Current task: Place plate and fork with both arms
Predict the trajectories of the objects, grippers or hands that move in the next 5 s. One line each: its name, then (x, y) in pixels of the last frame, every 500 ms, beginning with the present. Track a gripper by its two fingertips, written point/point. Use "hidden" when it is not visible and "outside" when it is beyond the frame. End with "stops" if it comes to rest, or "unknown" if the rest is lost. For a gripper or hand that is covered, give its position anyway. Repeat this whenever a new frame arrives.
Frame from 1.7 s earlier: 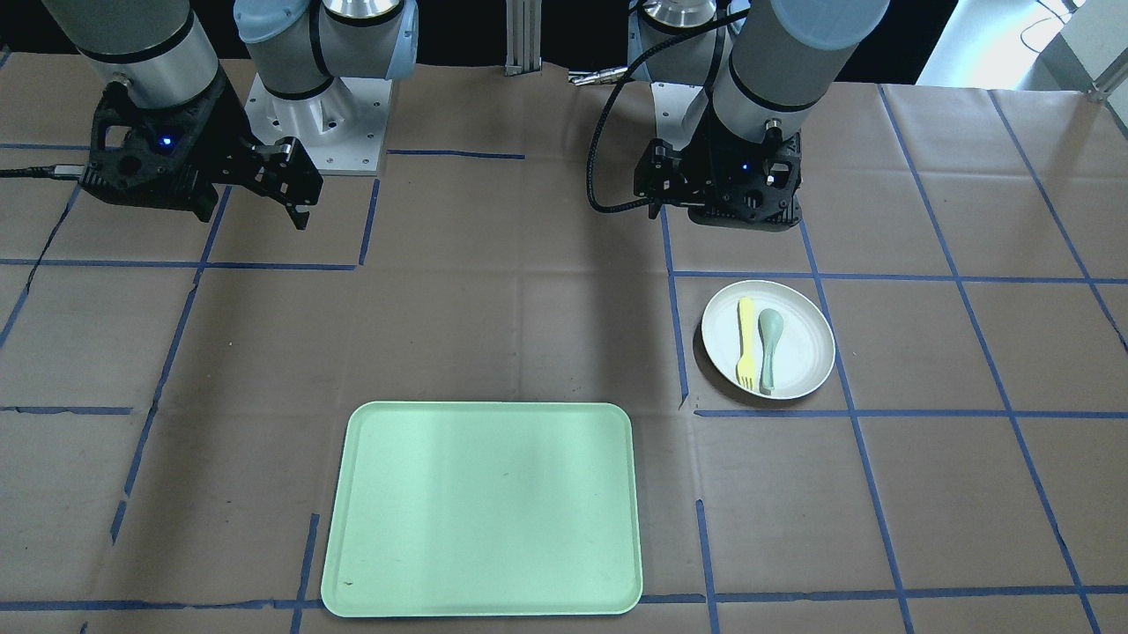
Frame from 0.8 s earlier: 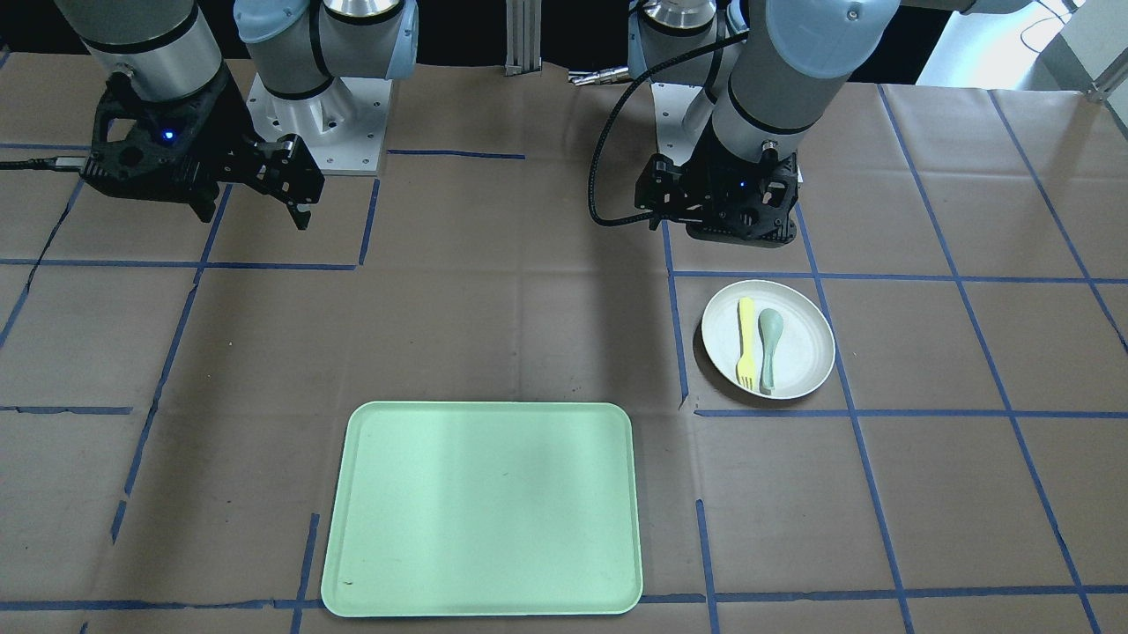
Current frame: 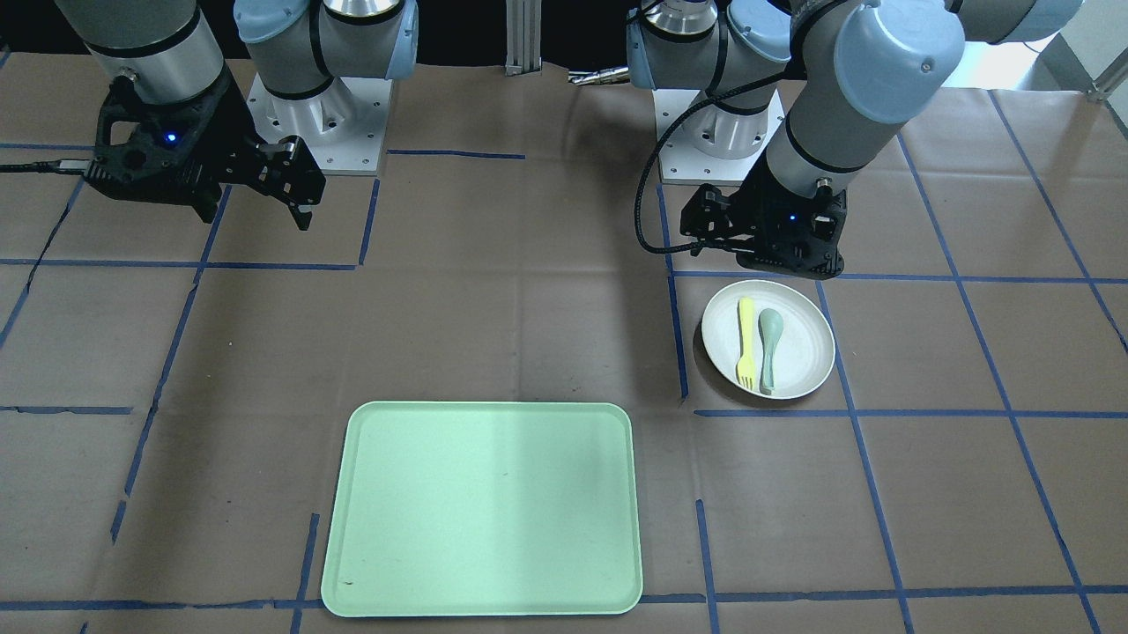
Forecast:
white round plate: (769, 340) (769, 340) (769, 340) (769, 340) (769, 340) (768, 340) (764, 337) (750, 340) (717, 355) (639, 392) (541, 439)
yellow plastic fork: (745, 343) (745, 343) (745, 343) (745, 343) (745, 343) (745, 343) (741, 340) (728, 344) (696, 361) (619, 399) (521, 448)
grey-green plastic spoon: (769, 347) (769, 347) (769, 347) (769, 347) (769, 347) (768, 347) (764, 344) (751, 346) (719, 360) (642, 397) (546, 444)
robot's left gripper: (781, 269)/(709, 254) (842, 294)/(775, 278) (854, 321)/(793, 306) (861, 353)/(806, 332) (851, 352)/(806, 333) (837, 354)/(802, 339) (827, 354)/(805, 344) (818, 349)/(816, 348) (794, 357)/(792, 356) (705, 381)/(703, 380) (616, 435)/(614, 434)

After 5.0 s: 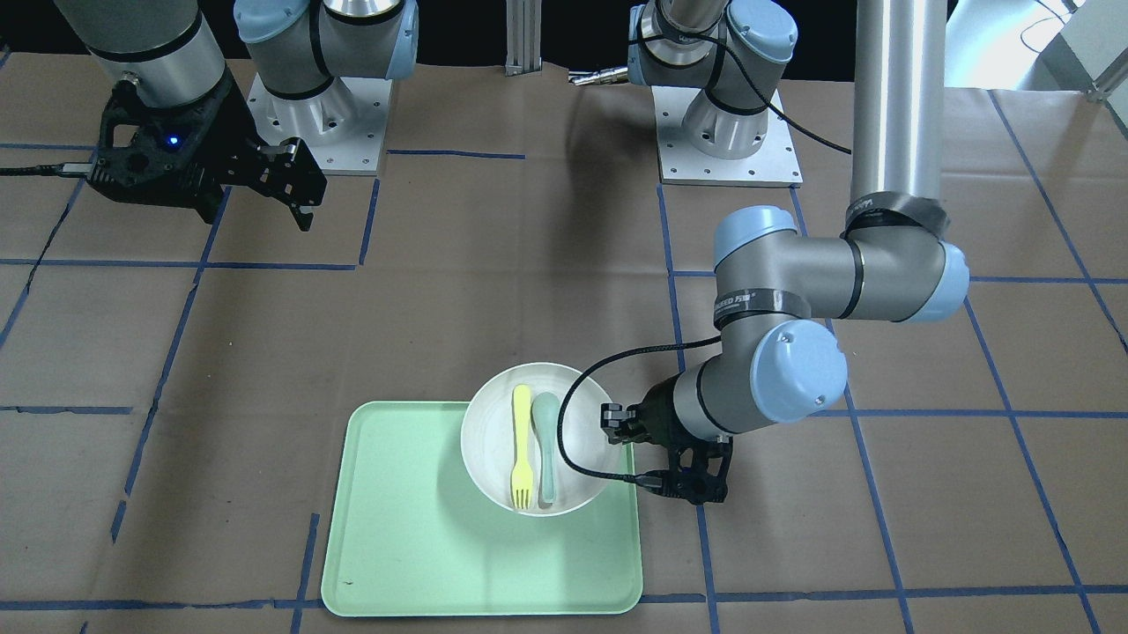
white round plate: (541, 439) (512, 462) (484, 486) stops
yellow plastic fork: (522, 447) (494, 470) (466, 493) stops
grey-green plastic spoon: (546, 444) (519, 468) (492, 491) stops
robot's left gripper: (617, 434)/(614, 434) (578, 482)/(576, 482) (554, 489)/(551, 489) (558, 490)/(555, 490) (606, 463)/(564, 458) (723, 336)/(650, 331) (767, 185)/(689, 180) (776, 166)/(697, 163) (781, 179)/(701, 177) (787, 191)/(707, 190) (802, 225)/(717, 223)
robot's right gripper: (302, 223)/(215, 215) (303, 223)/(215, 216) (303, 223)/(215, 215) (303, 223)/(215, 215) (303, 222)/(215, 214) (303, 221)/(215, 214) (301, 222)/(214, 214) (303, 262)/(214, 253) (403, 377)/(314, 371) (478, 447)/(398, 442) (477, 470)/(407, 464)

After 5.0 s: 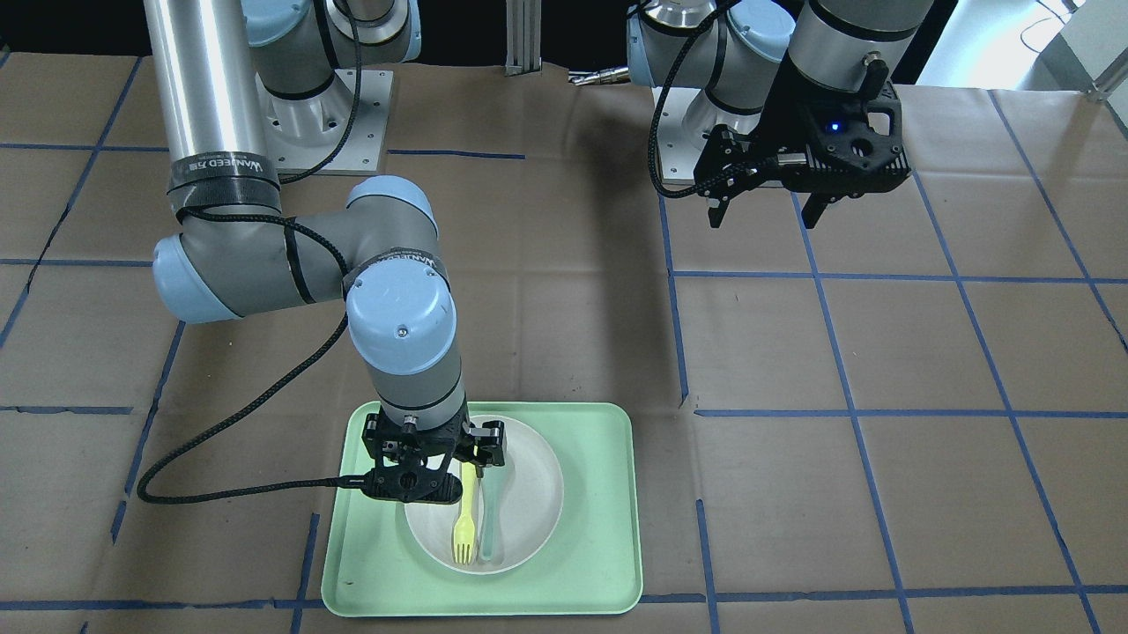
yellow plastic fork: (465, 500) (465, 500) (465, 500) (465, 500) (465, 500) (464, 500) (463, 501) (460, 504) (436, 508) (394, 514) (371, 519)
robot's left gripper: (801, 224)/(717, 222) (801, 232)/(715, 229) (789, 212)/(705, 208) (795, 204)/(710, 201) (799, 198)/(713, 194) (796, 196)/(712, 193) (798, 194)/(713, 191) (796, 189)/(712, 187) (786, 181)/(704, 178) (778, 181)/(697, 174) (777, 185)/(695, 171)
robot's right gripper: (477, 469)/(407, 464) (470, 479)/(425, 475) (471, 478)/(435, 475) (474, 479)/(439, 476) (476, 482)/(441, 480) (477, 483)/(443, 481) (471, 483)/(449, 482) (467, 490)/(453, 489) (463, 485)/(448, 483) (409, 492)/(394, 490) (380, 500)/(365, 499)

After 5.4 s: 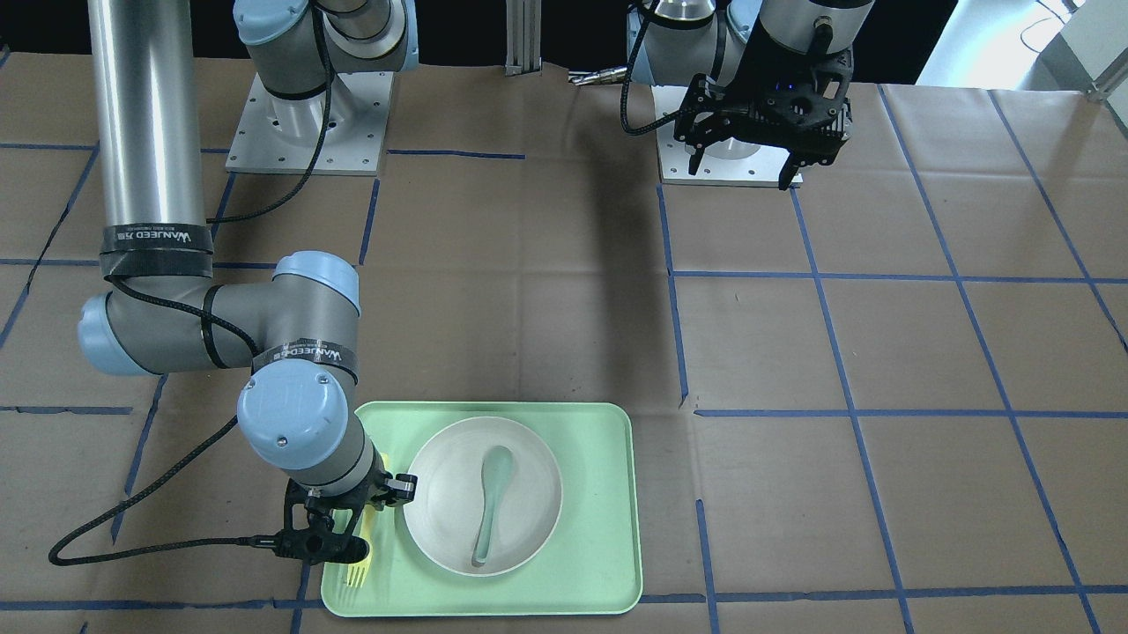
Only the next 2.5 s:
robot's right gripper: (376, 503)/(361, 502) (386, 500)/(336, 494) (363, 443)/(284, 437) (300, 323)/(212, 317) (309, 235)/(222, 229) (310, 221)/(224, 214)

